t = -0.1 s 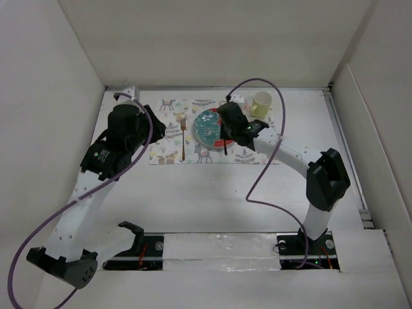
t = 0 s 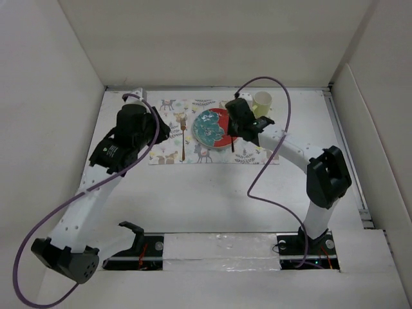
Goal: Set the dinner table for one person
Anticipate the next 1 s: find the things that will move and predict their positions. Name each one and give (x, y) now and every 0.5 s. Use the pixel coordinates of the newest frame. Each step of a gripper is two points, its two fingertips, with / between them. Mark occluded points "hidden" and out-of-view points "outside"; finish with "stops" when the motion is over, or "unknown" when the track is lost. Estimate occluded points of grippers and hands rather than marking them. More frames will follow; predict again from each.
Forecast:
dark table knife: (231, 129) (239, 131) (247, 133)
robot's left gripper: (162, 130)/(169, 128) (173, 125)/(179, 123) (175, 125)/(182, 124)
robot's right gripper: (232, 129)/(232, 129) (250, 133)/(250, 133) (247, 134)/(248, 134)

